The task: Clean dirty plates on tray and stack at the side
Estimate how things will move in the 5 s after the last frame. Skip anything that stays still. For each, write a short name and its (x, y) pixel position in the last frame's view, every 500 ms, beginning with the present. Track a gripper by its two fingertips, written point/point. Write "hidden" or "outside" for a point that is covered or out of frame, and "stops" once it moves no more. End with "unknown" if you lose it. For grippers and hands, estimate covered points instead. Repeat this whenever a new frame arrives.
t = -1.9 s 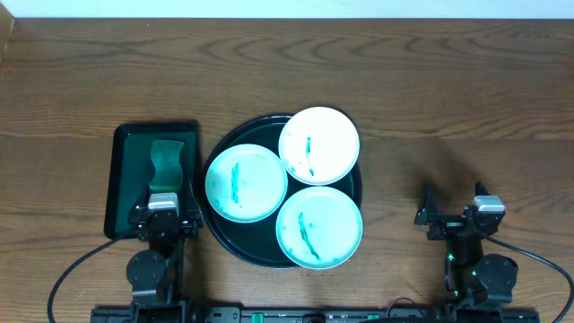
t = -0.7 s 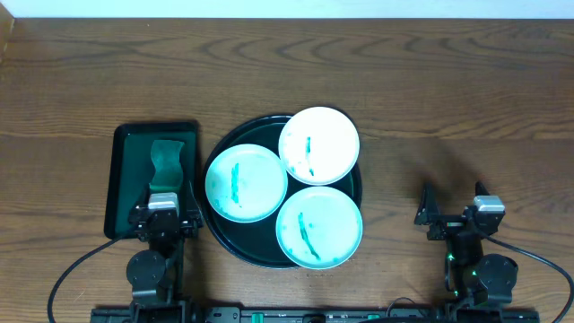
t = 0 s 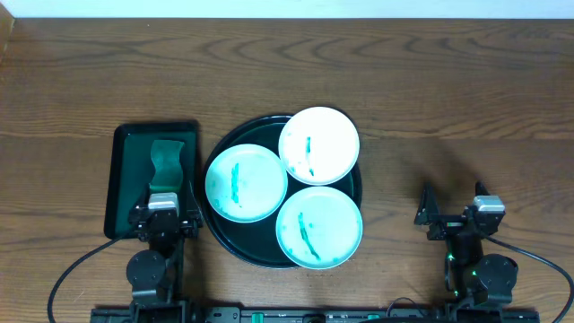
robot's left gripper: (149, 185)/(187, 182) (149, 185)/(187, 182) (153, 190)/(190, 188) (153, 163)/(192, 163) (153, 151)/(201, 149) (156, 149)/(203, 146) (129, 157)/(179, 144) (131, 161)/(179, 148) (149, 171)/(187, 163) (151, 168)/(180, 162) (165, 167)/(177, 165)
robot's right gripper: (427, 183)/(476, 183) (426, 183)/(474, 183) (419, 183)/(467, 179) (416, 147)/(462, 143) (386, 123)/(419, 124) (306, 138)/(332, 139) (277, 175)/(288, 175) (280, 178)/(287, 178) stops

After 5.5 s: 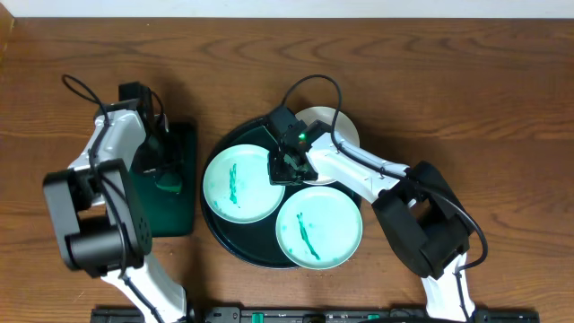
green sponge: (169, 168) (192, 174) (220, 182) (233, 179) (230, 185) (245, 188) (255, 174) (229, 179) (235, 176) (242, 174) (248, 179)
robot's left gripper: (169, 168)/(172, 167) (189, 151)/(192, 151) (221, 181)/(223, 180) (252, 176)/(254, 175) (223, 192)/(225, 191) (249, 189)/(251, 189) (260, 172)/(262, 172) (222, 184)/(225, 184) (254, 183)/(257, 183) (220, 179)/(223, 179) (244, 196)/(247, 195)

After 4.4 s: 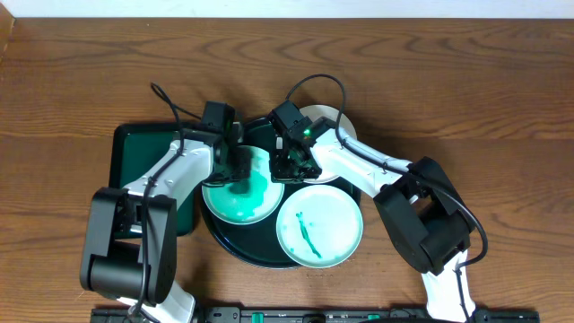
green sponge: (240, 173) (246, 178) (251, 180) (218, 167) (179, 160) (168, 159) stops
mint green plate: (243, 185) (243, 185) (243, 185) (243, 185) (248, 178) (256, 160) (262, 142) (263, 146) (327, 114) (367, 127) (397, 156)
robot's left gripper: (236, 174)/(238, 173) (232, 193)/(235, 193) (255, 181)/(257, 181) (216, 166)/(219, 165) (172, 152)/(175, 151) (159, 154)/(162, 153) stops
robot's right gripper: (282, 177)/(282, 177) (282, 177)/(282, 177) (282, 177)/(282, 177) (282, 177)/(282, 177) (285, 170)/(285, 170) (291, 143)/(291, 143) (289, 136)/(289, 136) (289, 138)/(289, 138) (367, 101)/(367, 101) (466, 150)/(466, 150) (449, 180)/(454, 184)

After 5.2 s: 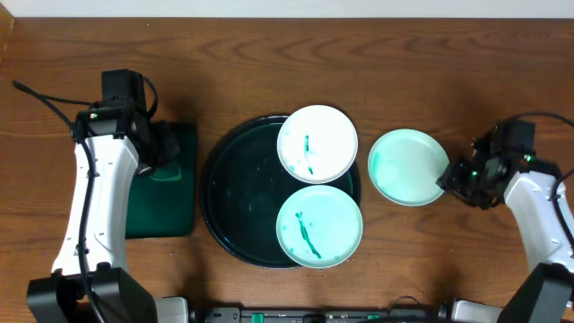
green sponge: (167, 159) (167, 159) (167, 159) (167, 159) (167, 159) (207, 172) (217, 183) (227, 194) (237, 205) (259, 194) (235, 193)
mint green plate: (319, 226) (319, 226) (319, 226) (290, 214) (255, 202) (251, 197) stops
robot's left gripper: (159, 154)/(162, 153) (159, 154)/(162, 153) (159, 154)/(162, 153) (159, 154)/(162, 153) (159, 154)/(162, 153) (210, 169)/(213, 168) (230, 196)/(232, 195) (260, 192)/(262, 192) (232, 208)/(235, 207) (263, 192)/(265, 192) (230, 194)/(233, 193)
robot's right gripper: (440, 181)/(450, 188) (381, 203)/(394, 205) (356, 213)/(362, 213) (331, 204)/(331, 204) (295, 192)/(295, 192) stops

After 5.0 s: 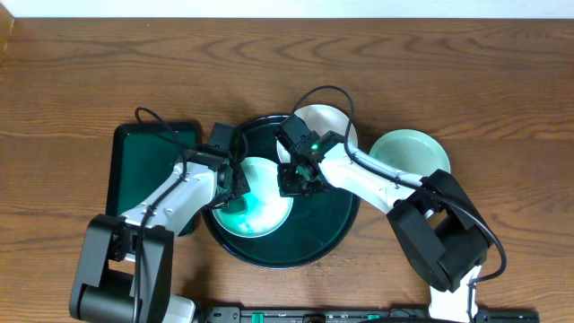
green sponge: (235, 193) (265, 199) (239, 190) (208, 182) (172, 174) (164, 173) stops
mint green plate: (252, 197) (252, 197) (252, 197) (252, 197) (250, 196) (265, 186) (274, 153) (274, 151) (289, 151) (336, 135) (399, 139)
robot's left gripper: (230, 194)/(233, 193) (272, 198)/(274, 198) (239, 185)/(241, 184) (201, 181)/(204, 180) (165, 171)/(168, 170) (155, 170)/(158, 169) stops
robot's right gripper: (291, 191)/(291, 191) (291, 190)/(291, 190) (291, 191)/(291, 191) (291, 191)/(291, 191) (289, 187)/(289, 187) (298, 166)/(298, 166) (299, 145)/(299, 145) (289, 145)/(289, 145) (285, 157)/(285, 157) (354, 123)/(354, 123) (465, 143)/(465, 143)

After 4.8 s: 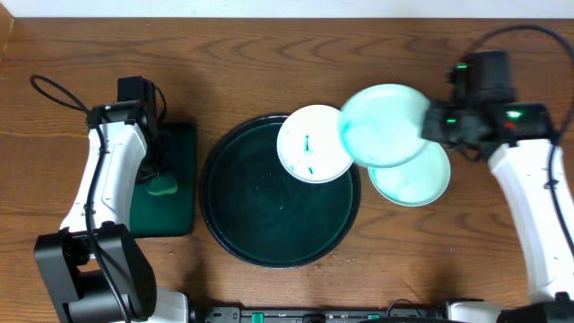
green sponge: (164, 173) (164, 173) (164, 172) (164, 171) (164, 170) (183, 167) (215, 166) (250, 179) (274, 188) (261, 183) (269, 178)
mint green plate: (387, 126) (418, 160) (409, 166) stops
white plate: (317, 144) (317, 144) (317, 144) (317, 144) (314, 149) (290, 168) (273, 180) stops
robot's left gripper: (155, 170)/(158, 169) (155, 169)/(158, 168) (155, 169)/(158, 168) (155, 167)/(158, 166) (155, 167)/(158, 166) (166, 165)/(169, 163) (211, 155)/(214, 155) (247, 177)/(250, 177) (277, 185)/(280, 186) (246, 175)/(248, 174) (290, 182)/(292, 182)
robot's right gripper: (437, 126)/(437, 126) (461, 171)/(461, 171) (432, 148)/(448, 154) (352, 133)/(368, 132) (350, 138)/(350, 138) (317, 160)/(317, 160) (310, 174)/(310, 174) stops

